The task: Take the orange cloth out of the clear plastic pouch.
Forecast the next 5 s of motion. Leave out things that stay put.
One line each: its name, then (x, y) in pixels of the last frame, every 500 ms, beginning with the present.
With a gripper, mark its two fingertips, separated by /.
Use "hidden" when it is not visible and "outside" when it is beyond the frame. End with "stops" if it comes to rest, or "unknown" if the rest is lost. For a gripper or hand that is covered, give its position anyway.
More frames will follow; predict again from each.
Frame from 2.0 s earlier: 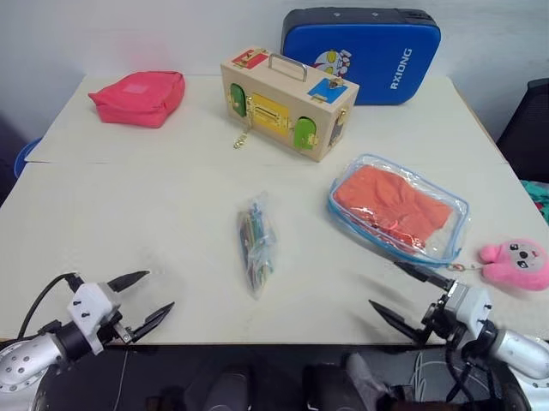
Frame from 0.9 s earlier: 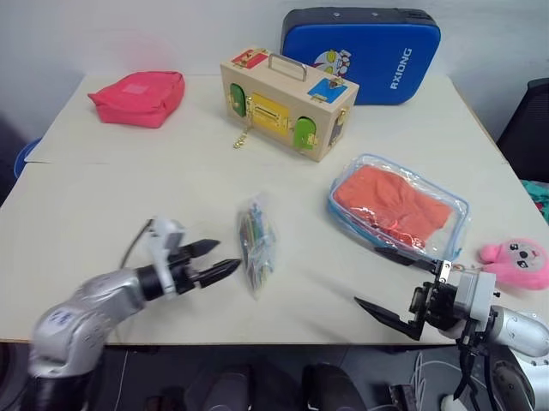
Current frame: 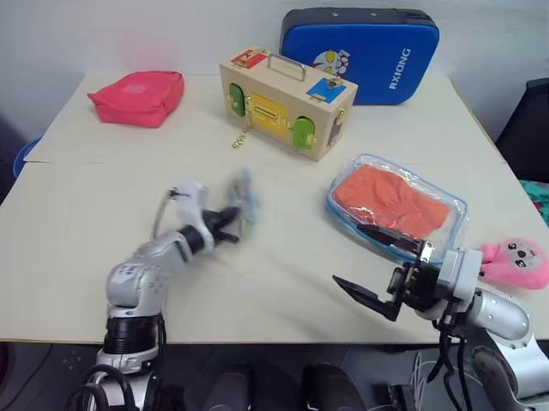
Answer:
small plastic bag of colored sticks: (243, 202) (57, 212) (49, 223) (47, 226) (36, 231) (45, 226) (41, 231) (51, 223) (53, 223) (60, 219) (61, 219)
clear plastic pouch with blue trim: (397, 211) (402, 213) (390, 208) (371, 208) (287, 211) (265, 205) (262, 206) (270, 205) stops
orange cloth: (390, 205) (396, 207) (383, 201) (364, 202) (281, 210) (260, 204) (255, 204) (262, 204) stops
pink plush keychain: (516, 264) (519, 269) (506, 258) (494, 256) (434, 247) (401, 247) (400, 251) (341, 252) (314, 258) (324, 255) (329, 253)
left gripper: (239, 208)/(237, 214) (58, 213)/(63, 214) (83, 219)/(109, 231) (190, 254)/(203, 298) (175, 245)/(196, 281) (178, 260)/(198, 296) (219, 252)/(235, 294) (219, 251)/(233, 293) (248, 246)/(260, 288) (300, 245)/(306, 280) (306, 262)/(309, 277)
right gripper: (356, 226)/(332, 276) (313, 224)/(295, 275) (365, 214)/(342, 245) (349, 225)/(343, 237) (286, 236)/(284, 247) (269, 203)/(265, 241) (417, 229)/(403, 260) (348, 243)/(344, 254) (344, 246)/(331, 274) (398, 233)/(389, 271) (395, 217)/(385, 254)

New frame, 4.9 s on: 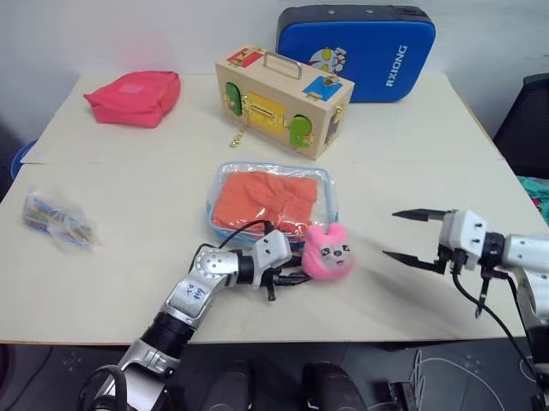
small plastic bag of colored sticks: (60, 219) (63, 218) (62, 220) (54, 224) (53, 224) (49, 224) (47, 226) (48, 226) (51, 223) (55, 221) (61, 217)
clear plastic pouch with blue trim: (272, 204) (275, 204) (274, 204) (268, 205) (267, 204) (266, 203) (274, 204) (289, 204) (291, 207) (294, 210) (299, 211)
orange cloth: (265, 203) (269, 202) (267, 203) (261, 203) (260, 202) (259, 201) (270, 201) (284, 202) (287, 204) (289, 205) (293, 207)
pink plush keychain: (328, 253) (332, 253) (337, 255) (322, 259) (311, 261) (302, 262) (247, 248) (183, 206) (186, 198) (189, 190) (193, 182)
left gripper: (311, 260)/(313, 277) (288, 270)/(291, 280) (317, 251)/(331, 271) (308, 262)/(313, 271) (300, 268)/(302, 272) (290, 269)/(293, 273) (234, 249)/(236, 252) (177, 211)/(179, 217) (205, 205)/(206, 225) (234, 200)/(233, 232) (258, 191)/(258, 229)
right gripper: (392, 214)/(383, 252) (407, 229)/(395, 265) (417, 235)/(400, 279) (383, 210)/(373, 253) (345, 206)/(344, 237) (322, 225)/(326, 229) (324, 236)/(327, 240) (331, 242)/(332, 251) (344, 243)/(339, 266) (356, 243)/(347, 281) (359, 242)/(346, 288)

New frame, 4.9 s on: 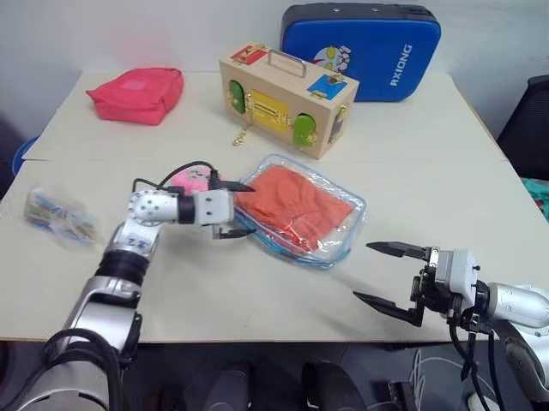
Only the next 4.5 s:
clear plastic pouch with blue trim: (298, 212) (302, 211) (305, 211) (305, 211) (303, 208) (300, 206) (299, 206) (297, 206) (288, 207) (273, 208)
orange cloth: (293, 206) (296, 207) (300, 208) (300, 209) (298, 207) (295, 211) (296, 221) (296, 231) (347, 212) (433, 174)
pink plush keychain: (193, 182) (195, 182) (197, 182) (197, 182) (196, 184) (197, 184) (197, 186) (198, 188) (191, 189) (179, 189)
left gripper: (256, 190)/(256, 230) (263, 194)/(264, 222) (270, 199)/(271, 213) (274, 202)/(275, 206) (278, 203)/(279, 206) (280, 205)/(281, 208) (278, 207)/(279, 209) (276, 208)/(278, 211) (263, 211)/(265, 213) (244, 213)/(245, 217)
right gripper: (365, 245)/(353, 292) (335, 233)/(318, 275) (304, 220)/(284, 257) (274, 204)/(250, 241) (283, 207)/(260, 237) (293, 213)/(271, 237) (297, 222)/(281, 242) (302, 232)/(290, 247) (363, 214)/(351, 228) (463, 179)/(444, 192)

